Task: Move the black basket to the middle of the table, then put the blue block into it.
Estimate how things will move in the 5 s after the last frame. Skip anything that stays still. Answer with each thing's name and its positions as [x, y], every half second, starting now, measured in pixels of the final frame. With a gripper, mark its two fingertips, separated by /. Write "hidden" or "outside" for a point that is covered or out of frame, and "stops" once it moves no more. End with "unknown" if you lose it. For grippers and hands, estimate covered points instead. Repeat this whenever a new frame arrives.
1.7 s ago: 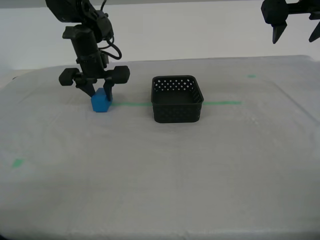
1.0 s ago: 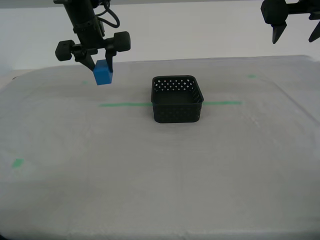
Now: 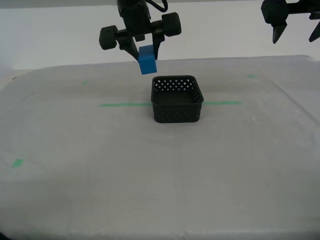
blue block: [147, 59] [164, 72] [177, 84] [178, 91] [178, 98] stops
left gripper: [140, 62]/[156, 59] [156, 73]/[173, 71] [168, 82]/[186, 80] [165, 84]/[188, 83] [162, 86]/[191, 85] [149, 77]/[179, 75] [134, 65]/[165, 64] [119, 53]/[150, 53] [93, 49]/[125, 49] [70, 47]/[103, 46] [71, 47]/[103, 45]

